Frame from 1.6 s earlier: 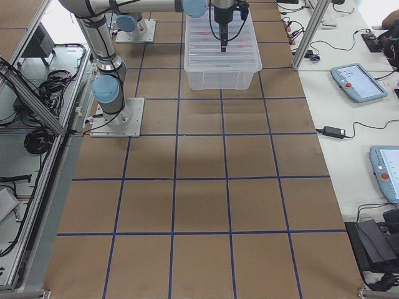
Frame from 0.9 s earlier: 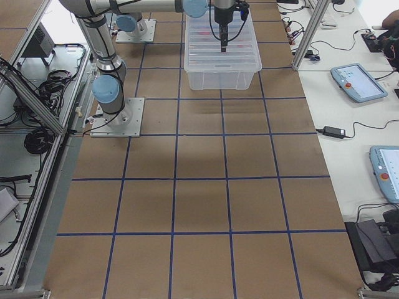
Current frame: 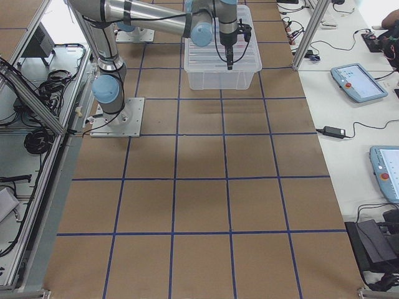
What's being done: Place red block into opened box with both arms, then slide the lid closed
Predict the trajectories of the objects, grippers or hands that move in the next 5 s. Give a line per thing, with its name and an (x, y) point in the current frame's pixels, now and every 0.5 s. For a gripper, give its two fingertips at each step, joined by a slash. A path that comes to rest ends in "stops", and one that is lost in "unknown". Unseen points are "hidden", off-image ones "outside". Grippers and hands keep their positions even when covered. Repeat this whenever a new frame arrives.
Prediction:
clear plastic box lid: (221, 37) (222, 42) (223, 47) (223, 52) (224, 57) stops
robot's left gripper: outside outside outside outside outside outside outside/(219, 5) (215, 9)/(218, 14) (215, 13)/(217, 18) (216, 13)/(217, 15) outside
robot's right gripper: (229, 57)/(230, 69) (229, 67)/(231, 78) (230, 76)/(231, 87) (233, 89)/(234, 99) (234, 95)/(235, 106) (235, 96)/(236, 107) (232, 70)/(234, 81) (222, 43)/(223, 55) stops

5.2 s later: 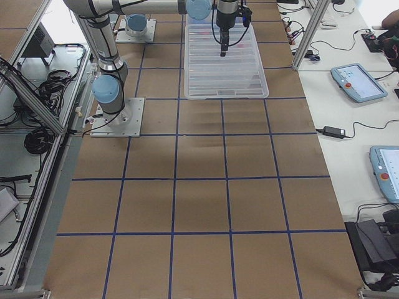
clear plastic box lid: (224, 60) (224, 60) (224, 60) (224, 60) (224, 60) (224, 60) (224, 60) (224, 60) (224, 59) (224, 54) (223, 49)
robot's left gripper: outside outside (219, 14)/(220, 17) (219, 22)/(220, 25) (217, 29)/(218, 31) (218, 27)/(219, 32) (223, 5)/(224, 12) outside outside outside outside
robot's right gripper: (222, 44)/(223, 56) (222, 44)/(223, 57) (223, 45)/(223, 58) (222, 44)/(223, 57) (222, 44)/(223, 57) (222, 46)/(223, 58) (225, 55)/(224, 68) (225, 83)/(226, 98) (221, 103)/(222, 117) (223, 102)/(223, 117) (224, 90)/(223, 105)

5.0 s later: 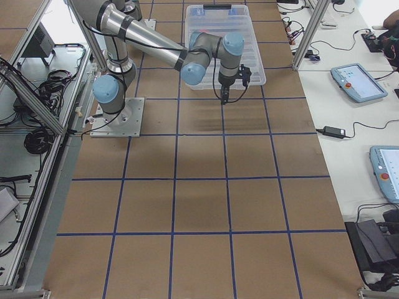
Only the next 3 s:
clear plastic box lid: (223, 49) (222, 43) (222, 38) stops
robot's right gripper: (224, 89)/(223, 104) (225, 74)/(225, 87) (227, 71)/(228, 84) (230, 43)/(230, 55) (227, 31)/(226, 43) stops

